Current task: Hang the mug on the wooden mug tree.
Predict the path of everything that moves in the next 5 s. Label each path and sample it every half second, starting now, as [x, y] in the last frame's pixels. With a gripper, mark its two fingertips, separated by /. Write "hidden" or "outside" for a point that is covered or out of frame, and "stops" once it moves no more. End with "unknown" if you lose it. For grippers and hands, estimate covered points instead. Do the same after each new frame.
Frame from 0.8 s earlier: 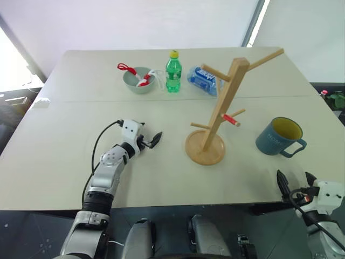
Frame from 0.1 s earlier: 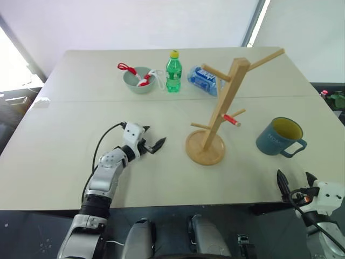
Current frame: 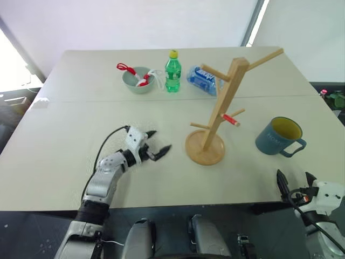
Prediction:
blue mug with yellow interior: [280, 137] [280, 137] [280, 137] [281, 139] [260, 150] [237, 148] [229, 147] [212, 152] [211, 149] [210, 145] [212, 144]
left gripper: [157, 131]/[172, 145] [170, 142]/[182, 161] [183, 154]/[191, 178] [191, 160]/[197, 188] [188, 158]/[195, 185] [180, 146]/[188, 171] [176, 133]/[185, 157] [178, 131]/[185, 155] [179, 126]/[185, 152] [180, 121]/[185, 148] [177, 118]/[183, 144]
right gripper: [278, 169]/[306, 172] [282, 161]/[310, 165] [286, 153]/[314, 158] [291, 149]/[308, 151] [276, 148]/[279, 146] [256, 131]/[259, 128] [248, 125]/[251, 121] [234, 128]/[237, 124] [233, 127]/[236, 123] [231, 126]/[234, 122] [232, 131]/[242, 120]

